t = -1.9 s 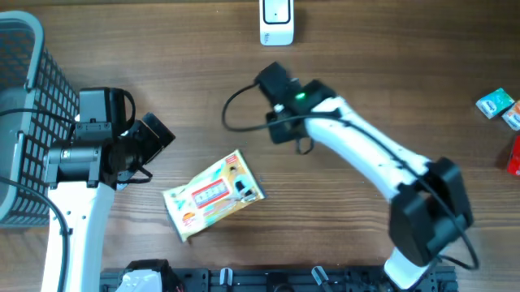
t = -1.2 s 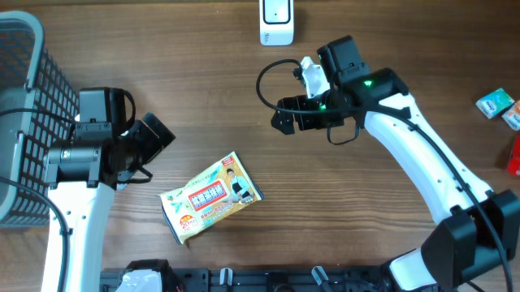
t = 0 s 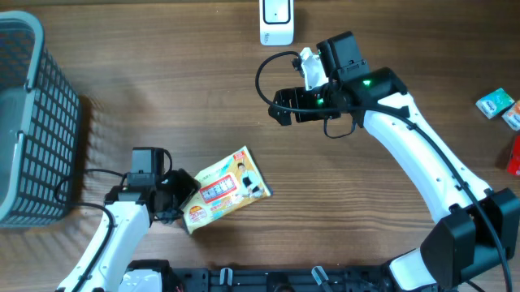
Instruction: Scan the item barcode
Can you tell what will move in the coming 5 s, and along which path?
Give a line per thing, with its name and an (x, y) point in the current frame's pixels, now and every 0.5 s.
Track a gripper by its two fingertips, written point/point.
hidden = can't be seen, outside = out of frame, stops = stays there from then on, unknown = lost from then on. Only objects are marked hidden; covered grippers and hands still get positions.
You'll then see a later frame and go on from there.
yellow wipes packet: (223, 189) (217, 171) (175, 109) (238, 115) (311, 168) (311, 168) (310, 171) (301, 180) (287, 176) (281, 152) (276, 128)
robot's left gripper: (182, 205)/(198, 186) (179, 175)/(179, 175) (140, 119)/(140, 119) (240, 141)/(240, 141) (236, 124)/(248, 121) (184, 148)/(225, 133) (184, 151)/(224, 135) (184, 151)/(224, 136) (176, 153)/(214, 134) (190, 145)/(224, 123) (220, 124)/(250, 108)
robot's right gripper: (270, 112)/(304, 106) (270, 109)/(303, 103) (286, 115)/(322, 111) (335, 109)/(369, 119) (344, 112)/(374, 125) (322, 122)/(351, 121) (309, 157)/(332, 144) (306, 178)/(320, 174) (299, 177)/(299, 177) (296, 131)/(296, 131) (295, 122)/(295, 123)

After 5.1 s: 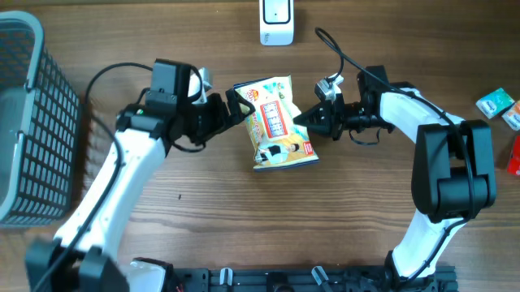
yellow wipes packet: (275, 123) (274, 116) (268, 114) (259, 114) (245, 89) (213, 72) (196, 70) (196, 70) (196, 70) (196, 70) (198, 74)
robot's left gripper: (224, 126)/(253, 110) (241, 114)/(266, 98) (249, 109)/(257, 103) (239, 99)/(239, 99) (220, 94)/(220, 94) (190, 84)/(190, 84) stops
robot's right gripper: (295, 121)/(295, 121) (295, 111)/(295, 111) (279, 106)/(279, 106) (283, 110)/(292, 117) (295, 124)/(322, 134) (298, 125)/(326, 135) stops

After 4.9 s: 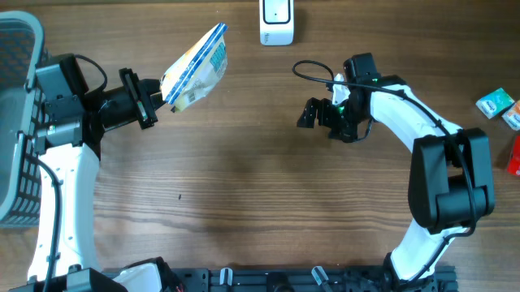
yellow wipes packet: (196, 70) (206, 91) (229, 131) (245, 129) (244, 119) (252, 117) (256, 115) (255, 114) (254, 114) (255, 92) (271, 43)
robot's left gripper: (187, 84)/(187, 84) (183, 100)/(183, 99) (206, 120)/(207, 120) (234, 109)/(234, 109) (225, 103)/(226, 103) (237, 106)/(237, 106) (237, 99)/(237, 99) (236, 99)/(236, 99) (231, 101)/(238, 94) (162, 110)/(197, 86) (153, 114)/(190, 89)
robot's right gripper: (298, 125)/(328, 135) (301, 109)/(318, 127) (327, 95)/(328, 114) (285, 109)/(283, 126) (281, 108)/(279, 128) (264, 113)/(265, 125) (264, 113)/(264, 125) (256, 120)/(257, 129) (252, 126)/(252, 127) (254, 115)/(254, 116) (274, 45)/(275, 45)

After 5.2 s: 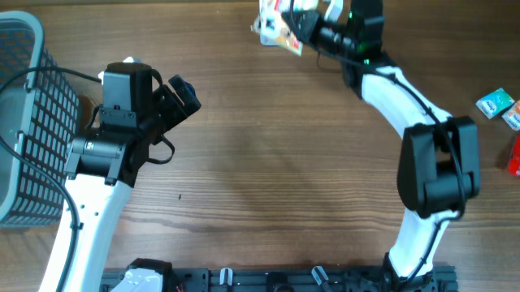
yellow wipes packet: (281, 18) (274, 16) (296, 15) (481, 34) (492, 81) (503, 128) (505, 138) stops
robot's right gripper: (282, 11)/(283, 11) (271, 22)/(271, 23) (298, 17)/(298, 18) (493, 42)/(494, 44) outside outside (422, 99)/(454, 123) (347, 162)/(381, 185) (348, 154)/(385, 172) (327, 157)/(367, 144) (354, 145)/(398, 127)

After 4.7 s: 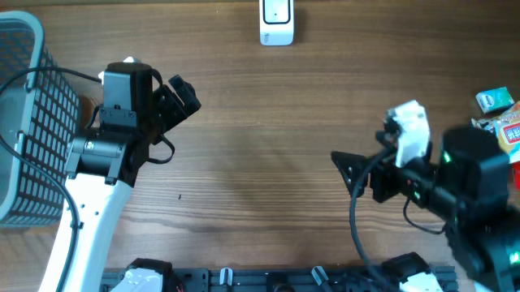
robot's left gripper: (153, 114)/(190, 89) (153, 114)/(189, 89) (153, 114)/(189, 89) (153, 114)/(189, 89) (153, 114)/(189, 89) (153, 114)/(189, 89) (153, 114)/(189, 89) (153, 114)/(189, 89) (153, 114)/(189, 89) (153, 114)/(189, 89) (150, 131)/(190, 113)
robot's right gripper: (333, 154)/(374, 135) (347, 149)/(389, 132) (351, 148)/(394, 132) (360, 154)/(406, 139) (358, 156)/(401, 144) (358, 156)/(401, 144) (358, 156)/(401, 144) (361, 155)/(405, 145) (369, 151)/(414, 146) stops

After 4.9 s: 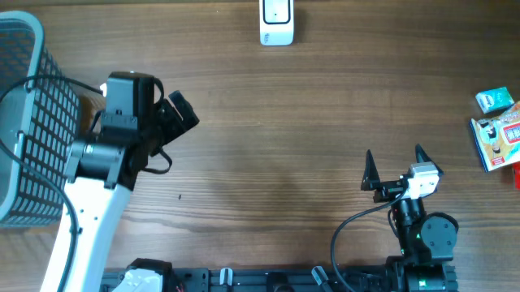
robot's left gripper: (150, 132)/(188, 108) (149, 161)/(189, 159) (143, 161)/(184, 161) (144, 151)/(189, 158) (131, 155)/(175, 154) stops

